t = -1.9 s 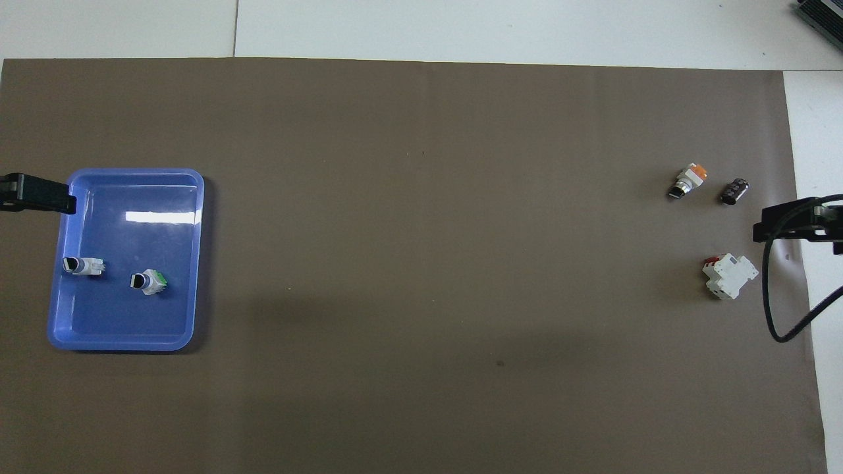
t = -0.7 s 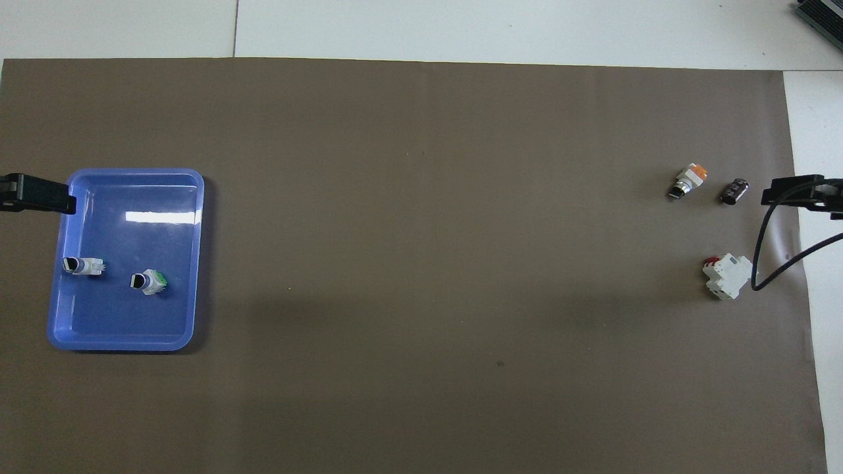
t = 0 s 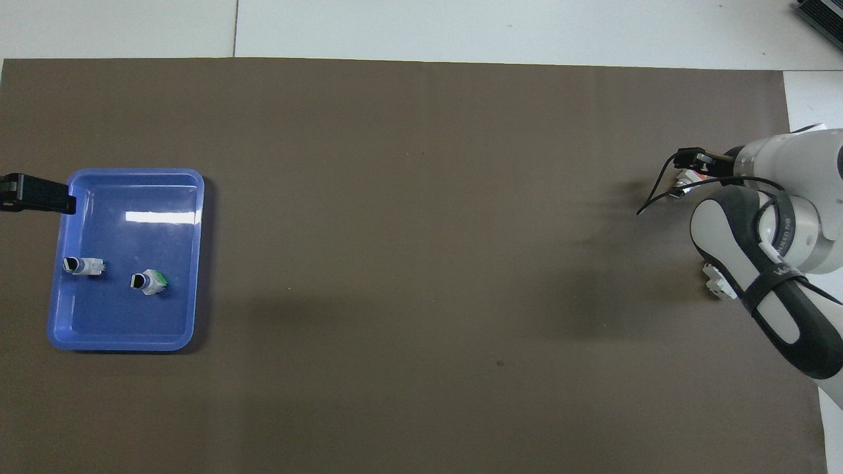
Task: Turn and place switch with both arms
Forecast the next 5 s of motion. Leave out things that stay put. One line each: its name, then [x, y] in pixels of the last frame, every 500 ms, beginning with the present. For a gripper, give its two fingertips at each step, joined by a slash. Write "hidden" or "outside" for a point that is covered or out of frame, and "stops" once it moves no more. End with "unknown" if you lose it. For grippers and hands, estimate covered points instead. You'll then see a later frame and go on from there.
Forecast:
white and orange switch with black knob: [688, 180] [688, 180] [688, 180] [643, 172] [564, 165] [426, 172] [326, 197] [312, 207] [303, 205] stops
robot's left gripper: [67, 205]/outside [67, 205]/outside [67, 205]/outside [67, 205]/outside [67, 205]/outside [67, 205]/outside [75, 205]/[2, 205] [80, 208]/[8, 209] [152, 213]/[96, 230] [209, 207]/[176, 230] [247, 218]/[230, 238]
robot's right gripper: [721, 179]/[677, 163] [715, 185]/[677, 167] [700, 188]/[676, 175] [685, 186]/[669, 175] [563, 173]/[554, 151] [413, 177]/[410, 150] [313, 212]/[310, 184] [315, 220]/[312, 193] [306, 213]/[303, 184] stops

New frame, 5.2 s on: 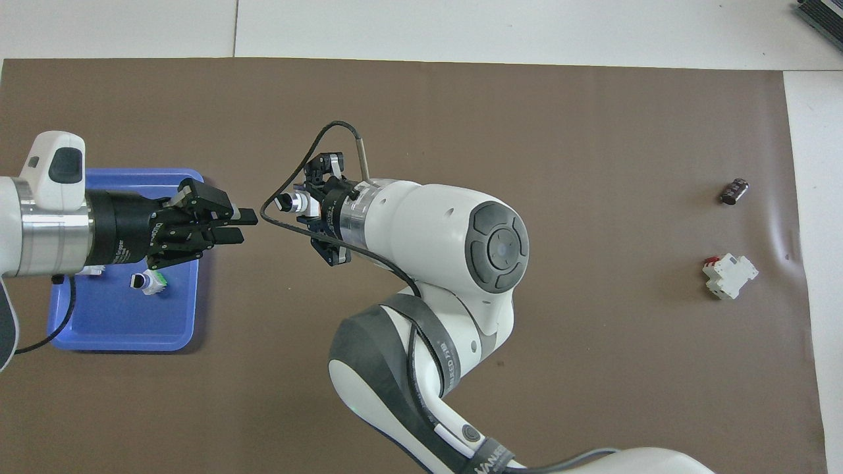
robot's left gripper: [253, 215]/[240, 232] [276, 198]/[268, 214] [273, 192]/[266, 208] [285, 188]/[278, 204] [285, 189]/[280, 203] [283, 189]/[279, 199] stops

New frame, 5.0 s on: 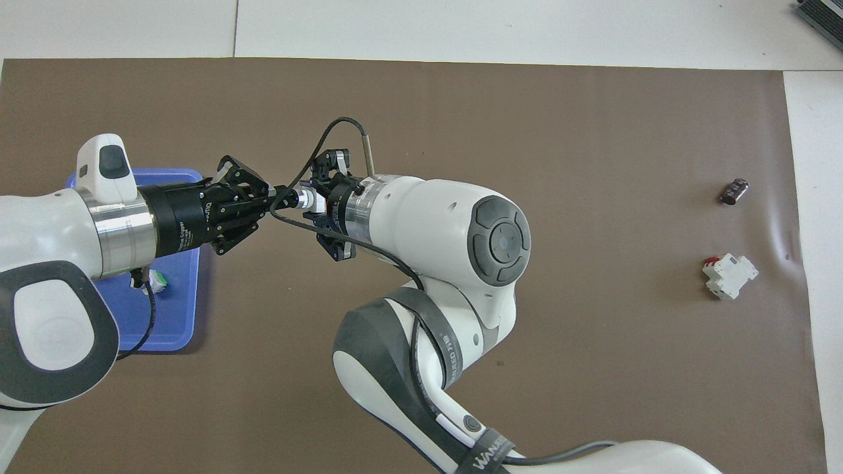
white and orange switch with black knob: [303, 199] [306, 198] [308, 194] [309, 190] [308, 190] [306, 184] [276, 181] [233, 187] [167, 201] [121, 216] [118, 231]
robot's left gripper: [286, 191]/[285, 196] [287, 191]/[287, 198] [288, 188]/[290, 195] [290, 187]/[293, 193] [289, 186]/[293, 192] [288, 184]/[292, 189] [278, 175]/[282, 180] [231, 183]/[235, 189] [135, 199]/[137, 205] [91, 213]/[89, 218] [101, 221]/[98, 225]
robot's right gripper: [307, 211]/[305, 183] [309, 210]/[307, 182] [311, 205]/[309, 177] [313, 202]/[310, 174] [312, 202]/[310, 174] [311, 204]/[308, 171] [329, 221]/[318, 159] [502, 175]/[460, 132] [688, 171]/[628, 152] [832, 227]/[759, 213] [830, 235]/[758, 222]

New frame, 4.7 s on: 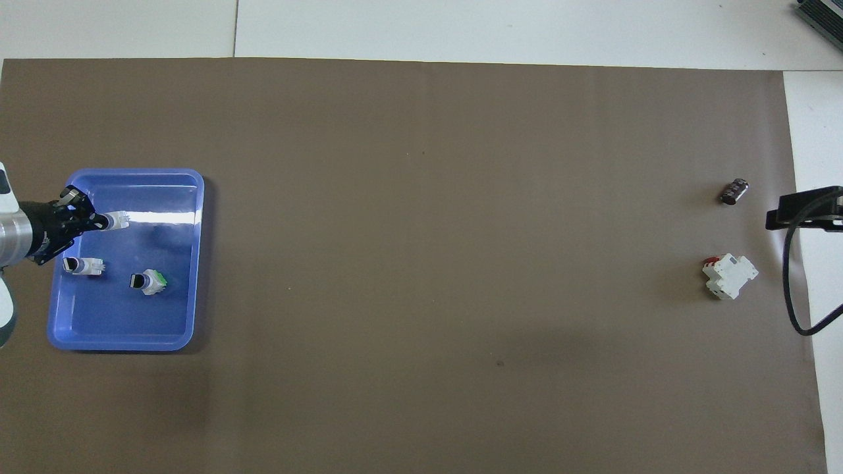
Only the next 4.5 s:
white and orange switch with black knob: [113, 220] [122, 240] [126, 259] [127, 270] [134, 274] [136, 281] stops
robot's left gripper: [95, 217]/[92, 221] [105, 232]/[101, 236] [116, 255]/[112, 259] [109, 264]/[105, 268] [121, 268]/[116, 272] [122, 277]/[117, 280] [124, 276]/[112, 282] [122, 249]/[89, 265] [154, 195]/[106, 207] [130, 194]/[64, 197]
robot's right gripper: outside/[773, 221] [823, 238]/[751, 226] stops

